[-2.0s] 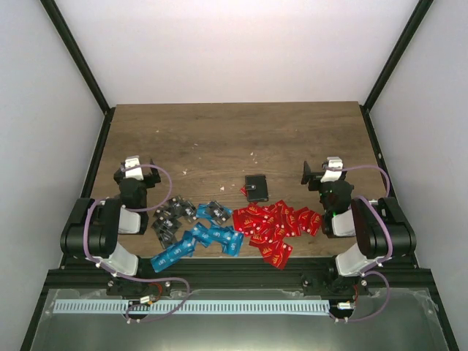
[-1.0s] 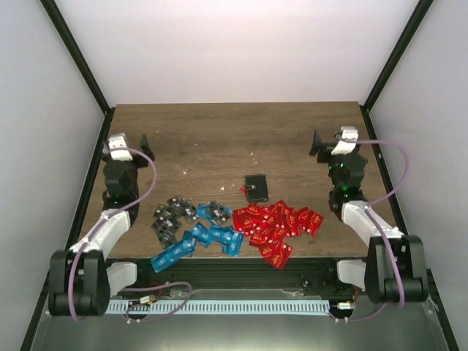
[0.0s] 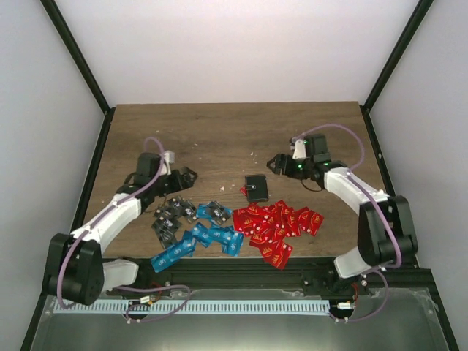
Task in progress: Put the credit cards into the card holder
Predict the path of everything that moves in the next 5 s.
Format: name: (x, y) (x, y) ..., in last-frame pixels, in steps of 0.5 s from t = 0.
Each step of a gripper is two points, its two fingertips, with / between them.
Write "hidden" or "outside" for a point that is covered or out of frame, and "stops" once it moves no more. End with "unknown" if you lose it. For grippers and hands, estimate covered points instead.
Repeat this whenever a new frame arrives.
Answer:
black card holder: (256, 188) (255, 188) (255, 188) (252, 179) (248, 163) (246, 161) (245, 162) (246, 165) (248, 169) (246, 174) (246, 177)
robot's left gripper: (178, 181)/(196, 175) (224, 185)/(238, 185) (233, 189)/(247, 189) (229, 177)/(244, 179) (213, 166)/(230, 169) (228, 167)/(240, 173) (239, 171)/(240, 171) (242, 179)/(242, 180) (245, 180)/(248, 185) (218, 171)/(240, 181) (219, 171)/(245, 182)
robot's right gripper: (267, 164)/(282, 168) (263, 188)/(271, 191) (263, 190)/(264, 191) (260, 180)/(260, 180) (257, 163)/(257, 163) (254, 161)/(254, 161) (253, 161)/(253, 160) (255, 177)/(254, 172) (253, 179)/(253, 178) (246, 182)/(247, 182) (247, 184)/(248, 184)

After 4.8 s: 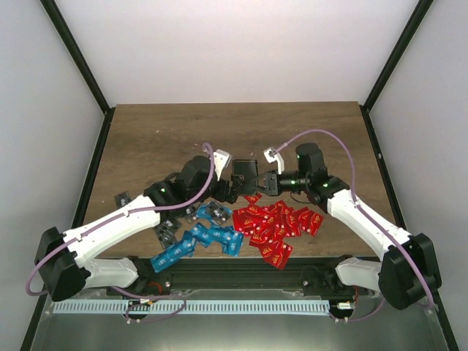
black card holder: (245, 177) (246, 176) (248, 176) (255, 171) (250, 171) (245, 171) (240, 173) (232, 180) (224, 186) stops
robot's left gripper: (219, 171)/(244, 183) (217, 168)/(243, 179) (207, 162)/(234, 170) (180, 162)/(205, 164) (215, 173)/(233, 180) (222, 170)/(235, 175) (226, 168)/(226, 168) (213, 178)/(214, 179) stops
robot's right gripper: (247, 184)/(248, 183) (248, 183)/(249, 183) (249, 182)/(251, 182) (256, 177)/(257, 176) (248, 179)/(249, 179) (245, 179)/(246, 178) (242, 178)/(243, 178) (231, 187)/(232, 187) (226, 186)/(235, 188) (218, 186)/(231, 186) (217, 186)/(231, 185)

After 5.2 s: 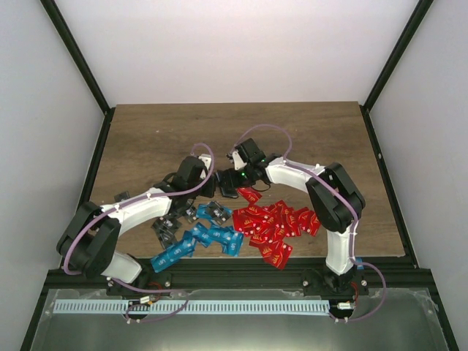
black card holder: (227, 184) (227, 183) (227, 185) (225, 187) (223, 190) (222, 190) stops
robot's left gripper: (214, 179)/(214, 179) (213, 179)/(214, 179) (207, 178)/(208, 178) (190, 175)/(198, 175) (203, 177)/(209, 177) (215, 178)/(220, 178) (226, 179)/(231, 179) (229, 177)/(239, 179) (229, 176)/(242, 180) (240, 184)/(251, 189) (268, 219)/(272, 223)
robot's right gripper: (220, 185)/(231, 183) (228, 179)/(234, 178) (236, 180)/(236, 180) (239, 188)/(239, 188) (238, 189)/(238, 189) (236, 189)/(236, 189) (235, 190)/(239, 190) (238, 183)/(247, 183) (250, 197)/(271, 202) (260, 222)/(284, 228) (267, 239)/(292, 246)

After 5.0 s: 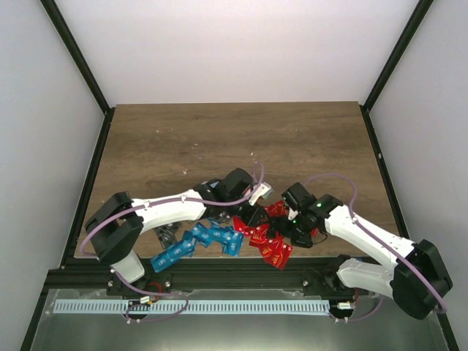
red credit card: (282, 256) (281, 256) (281, 256) (280, 254) (277, 247) (274, 235) (264, 204) (247, 181) (240, 186) (238, 179) (239, 175)
robot's left gripper: (266, 216)/(270, 220) (278, 235)/(280, 237) (276, 243)/(278, 244) (277, 245)/(278, 246) (277, 237)/(278, 238) (270, 213)/(271, 214) (231, 183)/(236, 185) (227, 184)/(234, 190) (235, 188)/(235, 189) (232, 180)/(232, 180) (232, 177)/(232, 178)
robot's right gripper: (266, 237)/(291, 244) (272, 253)/(294, 262) (272, 253)/(289, 262) (276, 256)/(282, 260) (276, 250)/(276, 250) (277, 243)/(278, 243) (264, 207)/(264, 207) (250, 187)/(250, 187) (245, 195)/(245, 195) (244, 191)/(245, 187) (240, 183)/(240, 183)

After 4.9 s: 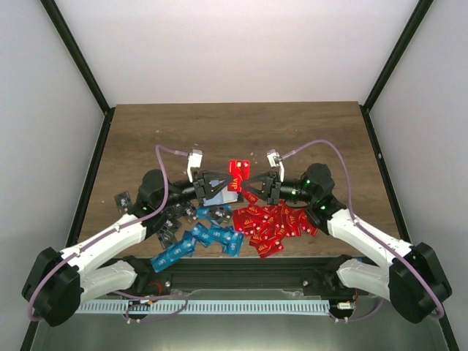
red credit card: (238, 175) (243, 171) (233, 175) (230, 182) (227, 186) (226, 187) (225, 188) (223, 189) (220, 190) (216, 190) (213, 191)
robot's left gripper: (232, 177)/(233, 178) (217, 176)/(223, 177) (213, 184)/(215, 184) (209, 190)/(209, 190) (206, 193)/(207, 193) (203, 195)/(204, 195) stops
robot's right gripper: (241, 184)/(241, 184) (245, 178)/(245, 178) (235, 181)/(235, 181) (232, 189)/(232, 189) (229, 191)/(229, 191) (228, 192)/(228, 193) (227, 192)/(227, 192) (225, 193)/(225, 194) (222, 194)/(222, 194) (219, 195)/(219, 195) (215, 196)/(215, 197)

